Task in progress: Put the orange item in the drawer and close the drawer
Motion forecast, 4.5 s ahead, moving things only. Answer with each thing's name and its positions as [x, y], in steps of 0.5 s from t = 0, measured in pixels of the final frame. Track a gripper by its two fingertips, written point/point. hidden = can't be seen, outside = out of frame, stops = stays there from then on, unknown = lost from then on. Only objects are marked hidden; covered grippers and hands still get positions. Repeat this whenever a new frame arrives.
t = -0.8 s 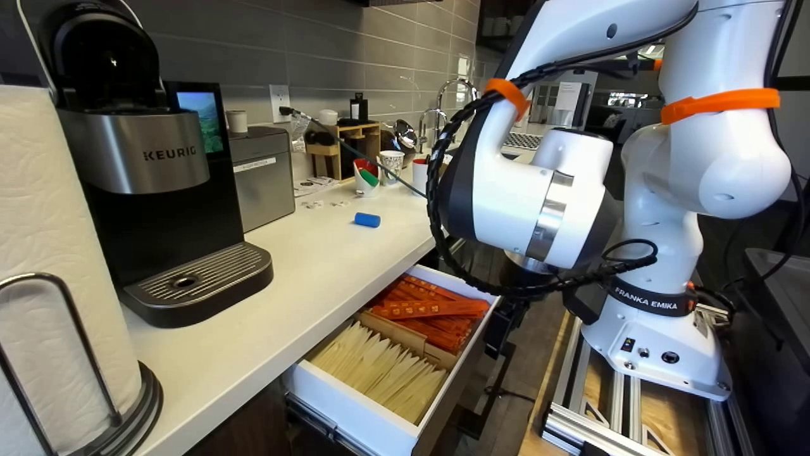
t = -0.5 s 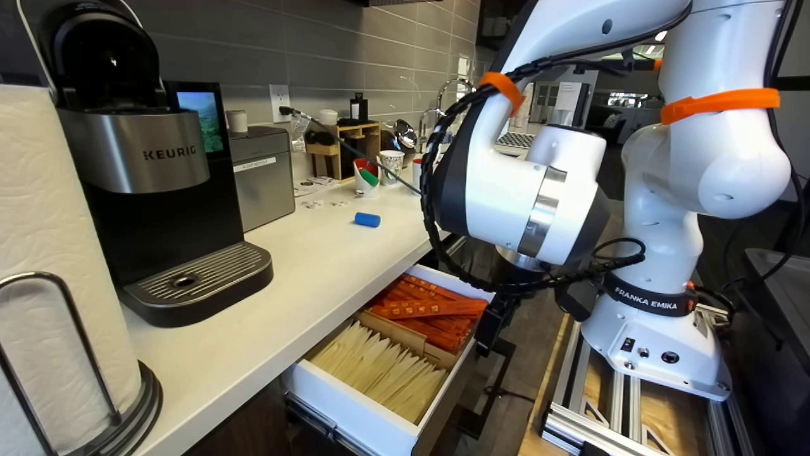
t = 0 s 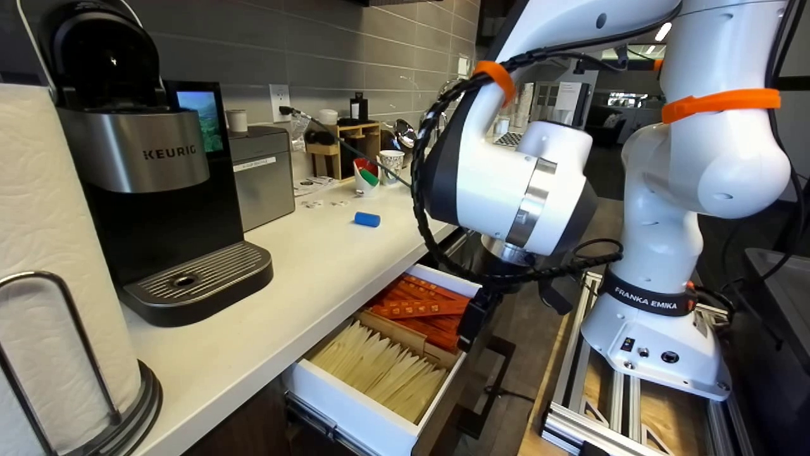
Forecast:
white drawer with dark wood front: [401, 353] [401, 353] [401, 353] [401, 353] [401, 353] [398, 353] [380, 350] [357, 347] [348, 345] [348, 345]
gripper: [482, 321]/[463, 348] [503, 328]/[487, 358] [531, 359]/[520, 396] [522, 331]/[503, 362] [515, 326]/[494, 356] [509, 322]/[489, 352] [481, 313]/[458, 340] [431, 304]/[400, 323] [474, 318]/[449, 343] [497, 305]/[477, 332]

